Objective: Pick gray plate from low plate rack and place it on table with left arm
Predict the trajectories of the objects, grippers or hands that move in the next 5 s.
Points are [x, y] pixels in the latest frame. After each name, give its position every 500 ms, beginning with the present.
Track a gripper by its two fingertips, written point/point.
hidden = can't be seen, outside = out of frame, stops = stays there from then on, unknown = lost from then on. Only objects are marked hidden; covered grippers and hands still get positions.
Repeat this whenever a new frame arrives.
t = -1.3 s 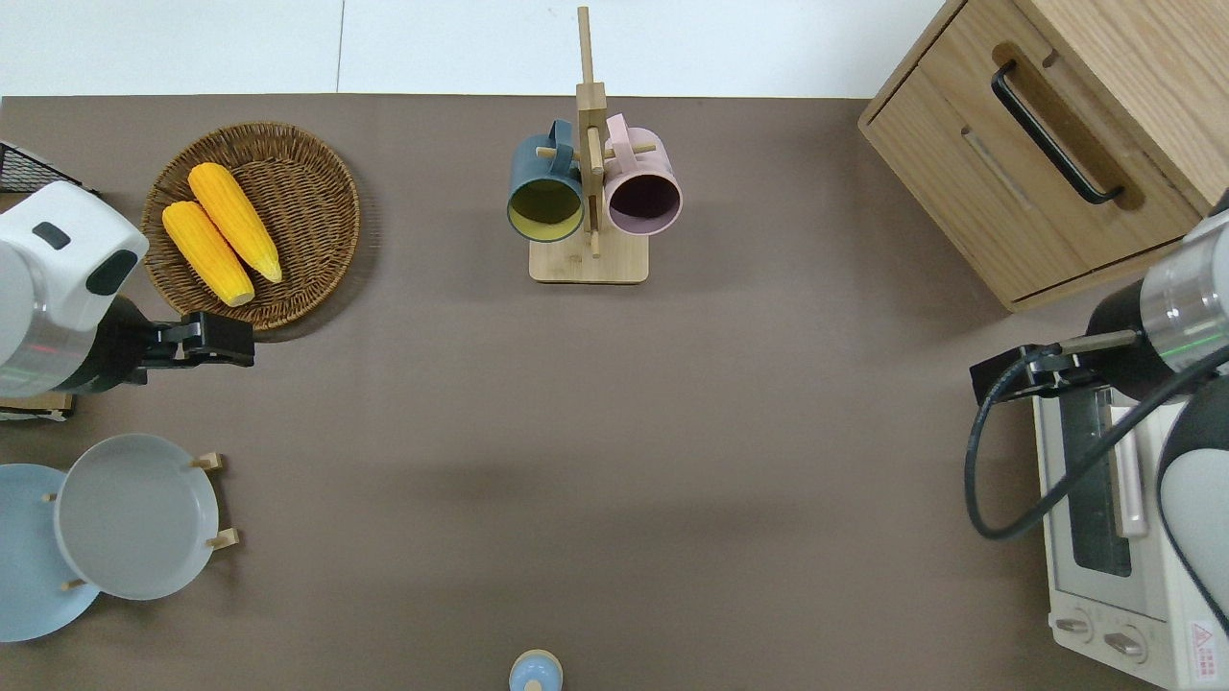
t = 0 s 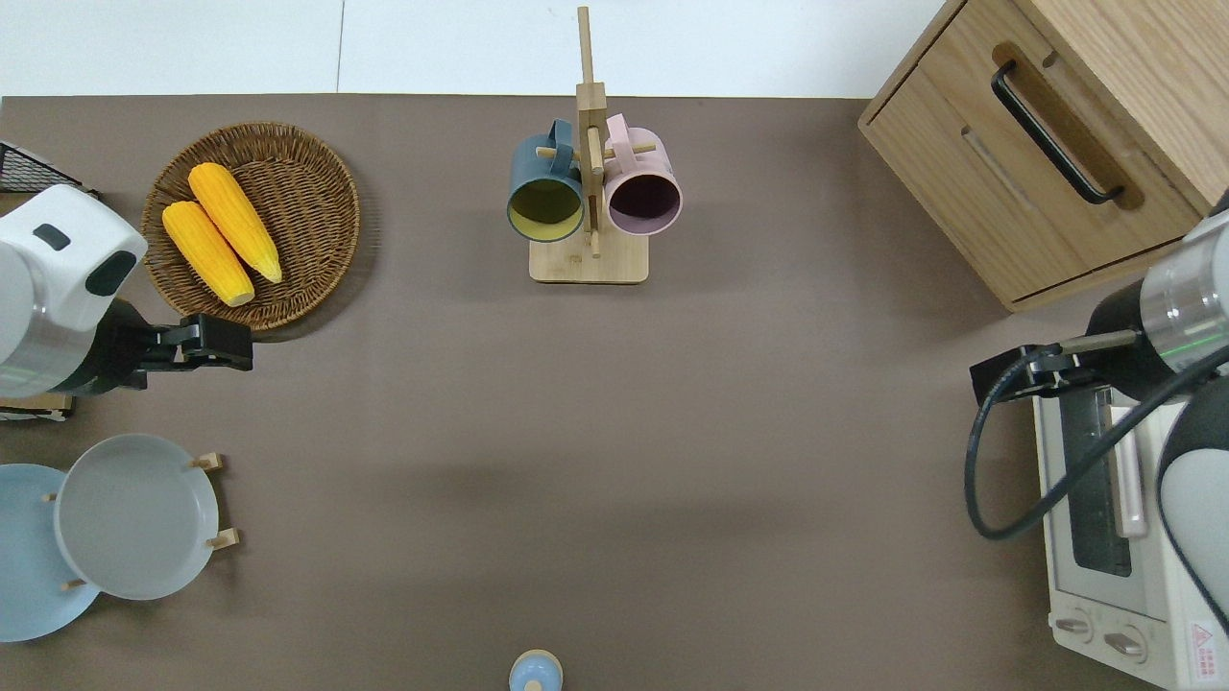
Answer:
gray plate: [136, 516] [136, 516] [136, 516] [136, 516] [136, 516] [136, 516] [133, 514] [94, 509] [23, 511] [21, 512] [181, 490]
left gripper: [252, 332]/[252, 361] [166, 358]/[163, 385] [101, 411]/[98, 435] [104, 471]/[103, 489] [125, 500]/[125, 516] [113, 506]/[113, 524] [102, 504]/[102, 524] [55, 508]/[51, 512] outside outside [215, 482]/[204, 466]

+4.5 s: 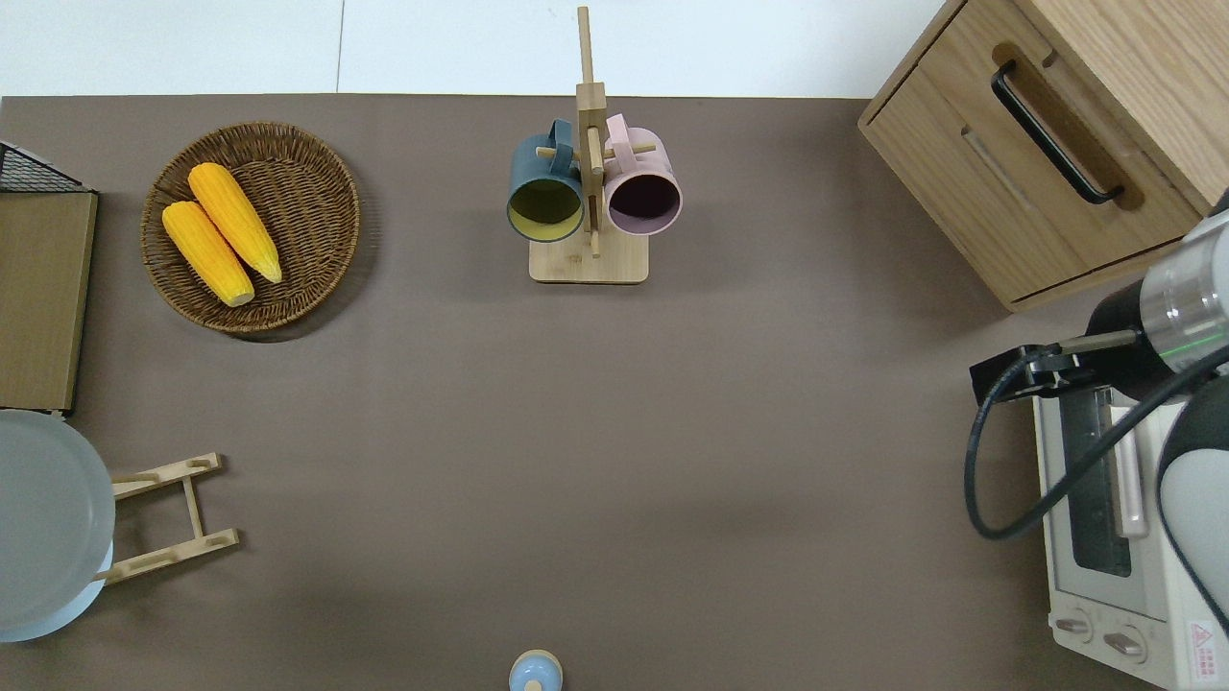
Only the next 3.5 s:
gray plate: [21, 513] [193, 488] [300, 472] [353, 464] stops
left gripper: outside [215, 482]/[204, 466] [268, 474]/[260, 458] [324, 465]/[321, 448] [337, 462]/[334, 445] [347, 459]/[342, 441] [326, 443]/[325, 425] [294, 422]/[294, 405]

